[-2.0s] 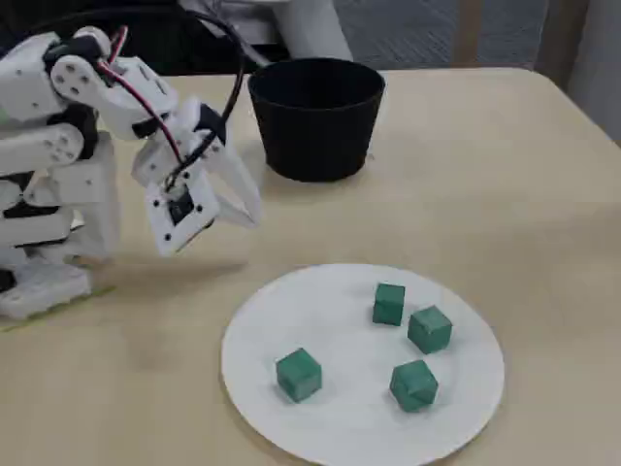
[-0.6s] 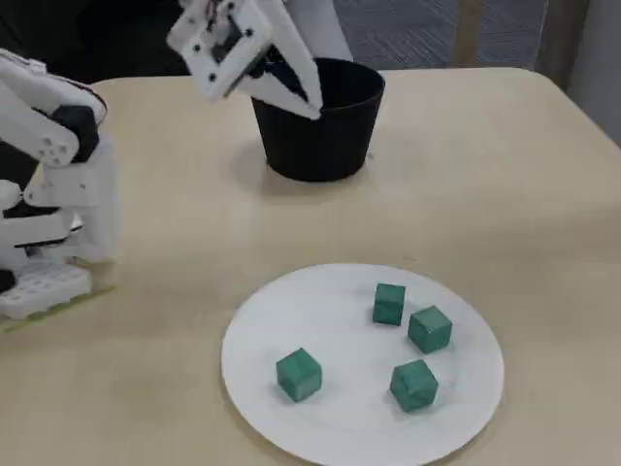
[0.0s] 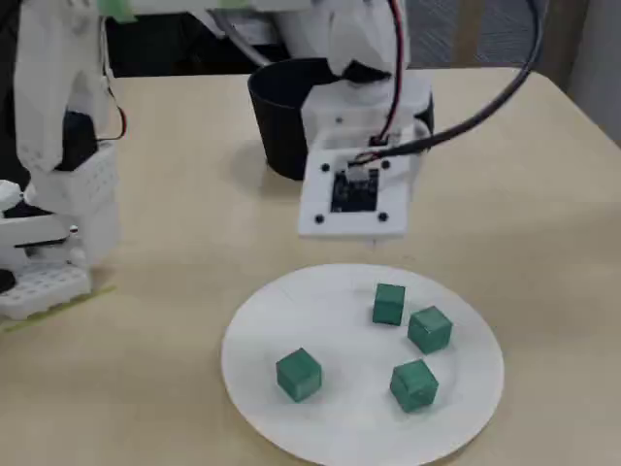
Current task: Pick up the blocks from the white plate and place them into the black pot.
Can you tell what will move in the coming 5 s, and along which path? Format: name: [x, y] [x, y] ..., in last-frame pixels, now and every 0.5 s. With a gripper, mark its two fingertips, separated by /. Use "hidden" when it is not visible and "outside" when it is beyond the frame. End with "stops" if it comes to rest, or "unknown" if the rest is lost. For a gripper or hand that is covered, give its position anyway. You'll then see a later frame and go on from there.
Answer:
green block: [413, 385] [413, 385] [413, 385] [413, 385] [413, 385] [413, 385] [428, 377] [507, 248] [477, 5] [385, 1] [306, 22]
gripper: [375, 244]/[375, 244] [372, 297]/[372, 297] [374, 319]/[387, 329] [388, 339]/[420, 369] [393, 359]/[430, 399] [389, 365]/[422, 403] [395, 378]/[409, 395] [533, 266]/[559, 266] [480, 19]/[493, 2] [379, 4]/outside [309, 38]/[317, 24]

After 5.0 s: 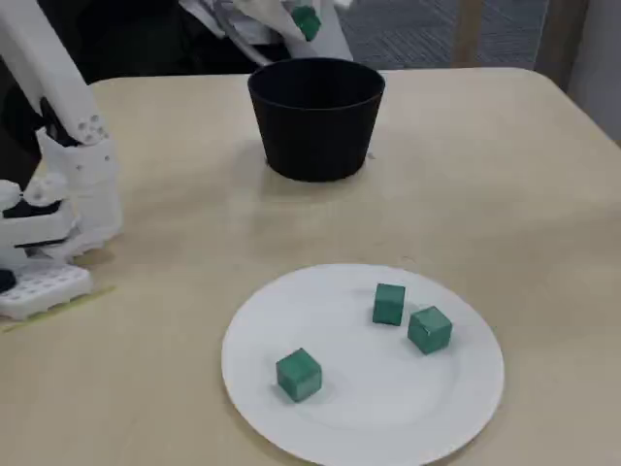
green block: [306, 22] [328, 56] hidden hidden hidden hidden hidden hidden hidden hidden hidden
green block: [430, 329] [430, 329] [430, 329] [430, 329] [430, 329] [430, 329] [430, 329] [430, 329] [433, 330] [443, 270] [458, 141]
gripper: [309, 38]/[317, 24] [328, 69]/[339, 56] [326, 80]/[347, 56] [364, 121]/[364, 121] [353, 235]/[353, 235] [383, 288]/[383, 288] [405, 305]/[448, 279] [410, 329]/[458, 303] [420, 345]/[467, 321] [428, 340]/[449, 329] [472, 175]/[492, 158]

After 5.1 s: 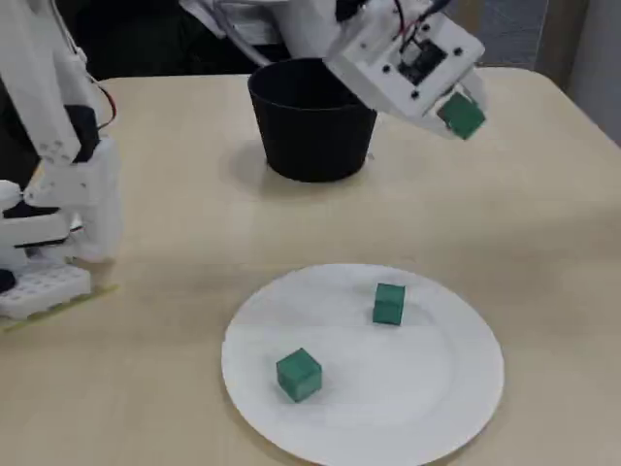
green block: [461, 116] [367, 38] [310, 58] [314, 85] hidden hidden hidden hidden hidden hidden hidden
gripper: [459, 131]/[477, 114] [357, 44]/[372, 29] [304, 68]/[315, 55] [304, 77]/[326, 48] [341, 96]/[341, 96] [351, 234]/[351, 234] [389, 275]/[389, 275] [395, 285]/[436, 282] [382, 297]/[432, 296] [381, 305]/[432, 306] [384, 273]/[427, 271]

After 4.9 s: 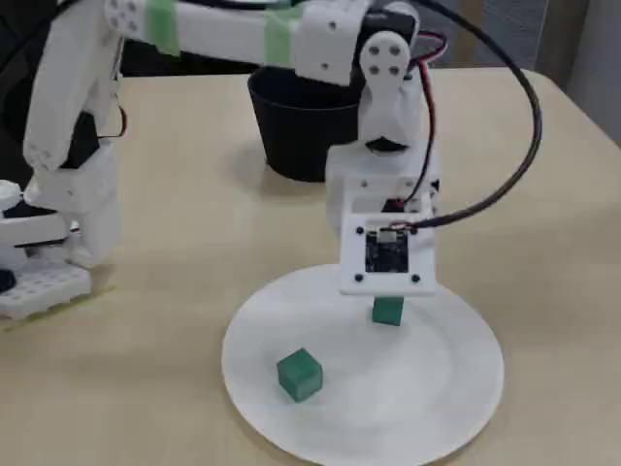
green block: [389, 304] [389, 304] [389, 304] hidden hidden [458, 104] [315, 30] [315, 96] hidden hidden hidden
gripper: [373, 285]/[415, 286] [381, 258]/[429, 254] [360, 280]/[413, 282] [355, 296]/[407, 301] [365, 308]/[386, 311] [453, 121]/[472, 106] [313, 44]/[324, 32] [305, 71]/[322, 54] [315, 80]/[316, 80] [405, 182]/[405, 182] [246, 266]/[246, 266]

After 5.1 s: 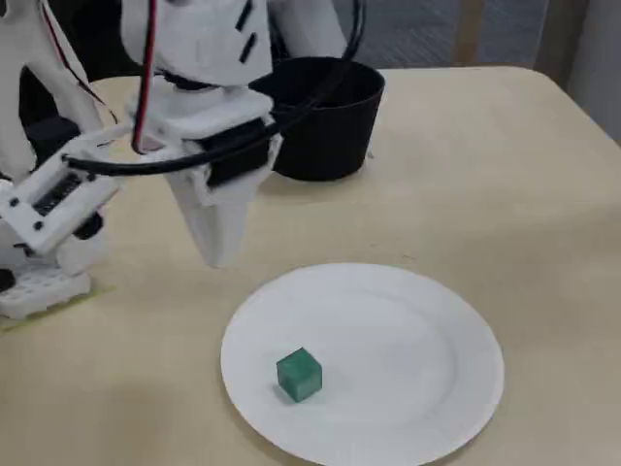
green block: [299, 375] [299, 375] [299, 375] [298, 374] [305, 361] [323, 314] [340, 126] [289, 24] [316, 69] [330, 112] hidden
gripper: [217, 266]/[217, 266] [256, 343]/[256, 343] [276, 345]/[315, 362] [263, 347]/[308, 373] [271, 365]/[302, 386] [325, 336]/[344, 342] [386, 111]/[403, 98] [298, 42]/[308, 27] [326, 57]/[335, 42] [335, 65]/[345, 49] [366, 107]/[366, 107]

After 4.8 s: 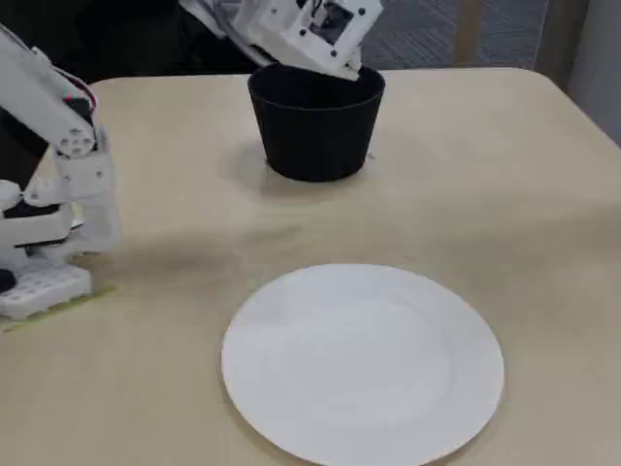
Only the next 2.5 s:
gripper: [359, 73]/[359, 73] [329, 125]/[329, 125] [292, 182]/[292, 182] [281, 215]/[281, 215] stops

